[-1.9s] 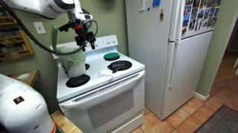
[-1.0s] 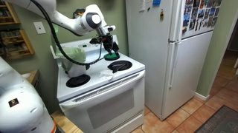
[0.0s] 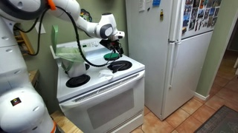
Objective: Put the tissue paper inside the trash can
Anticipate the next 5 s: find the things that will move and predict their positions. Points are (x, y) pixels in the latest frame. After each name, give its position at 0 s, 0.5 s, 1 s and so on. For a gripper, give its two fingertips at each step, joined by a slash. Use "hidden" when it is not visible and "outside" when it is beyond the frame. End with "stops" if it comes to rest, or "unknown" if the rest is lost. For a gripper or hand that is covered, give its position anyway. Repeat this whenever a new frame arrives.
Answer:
gripper: (121, 57)/(115, 53) (121, 63)/(115, 59) (122, 63)/(115, 59) (121, 65)/(114, 61) (123, 66)/(116, 64) (123, 68)/(116, 65) (123, 68)/(116, 65) (121, 68)/(117, 66) (120, 67)/(118, 66) stops

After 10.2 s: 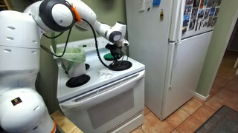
white tissue paper: (105, 74) (109, 70) (109, 66) stops
black kitchen tongs: (114, 62) (114, 59) (111, 54) (113, 56) (115, 59) (117, 61) (117, 64) (118, 67) stops
gripper: (116, 61)/(114, 60) (116, 56)/(114, 55) (114, 49)/(112, 48) (112, 41)/(110, 40) (116, 50)/(114, 49) (123, 55)/(122, 53) (125, 56)/(124, 54) (126, 59)/(125, 57) stops

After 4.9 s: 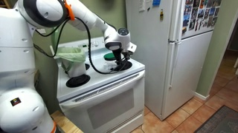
white tissue paper: (110, 66) (110, 66) (110, 66) (109, 66) (109, 66) (109, 66) (109, 66) (109, 66) (109, 65) (109, 63) (109, 61)
black kitchen tongs: (118, 67) (118, 67) (118, 67) (117, 66) (116, 66) (116, 66) (115, 66) (116, 66) (116, 64) (115, 59) (114, 54)
gripper: (126, 60)/(125, 57) (126, 60)/(124, 58) (126, 60)/(124, 57) (125, 60)/(123, 57) (124, 61)/(122, 58) (123, 62)/(122, 59) (122, 62)/(121, 59) (123, 62)/(121, 58) (124, 61)/(123, 58) (124, 61)/(123, 59) (120, 56)/(119, 54)

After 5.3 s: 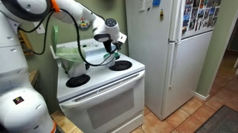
white tissue paper: (109, 60) (105, 52) (100, 46) (94, 41) (88, 40) (81, 41) (73, 42) (73, 43) stops
black kitchen tongs: (113, 52) (104, 41) (98, 35) (93, 30) (87, 30) (81, 32) (75, 33) stops
gripper: (118, 50)/(117, 48) (109, 36)/(107, 34) (105, 33)/(103, 32) (100, 27)/(98, 25) (90, 19)/(88, 16) (84, 25)/(82, 22) (80, 31)/(78, 28) (80, 32)/(79, 29) (81, 32)/(80, 29) (79, 33)/(78, 30) (79, 33)/(78, 30)

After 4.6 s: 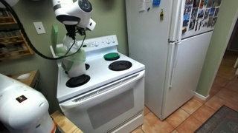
white tissue paper: (71, 44) (73, 44) (72, 47) (73, 48) (72, 50) (72, 51) (72, 52) (71, 53) hidden hidden hidden
black kitchen tongs: (75, 34) (75, 35) (74, 35) (74, 37) (73, 38) (74, 40) (76, 40) (80, 41) (87, 42) (89, 45) (93, 55)
gripper: (79, 33)/(78, 29) (79, 33)/(78, 30) (79, 35)/(76, 30) (78, 37)/(77, 34) (79, 38)/(77, 36) (79, 40)/(77, 36) (79, 41)/(77, 37) (83, 39)/(83, 37) (89, 40)/(88, 37) (93, 46)/(93, 43) (95, 57)/(96, 54)

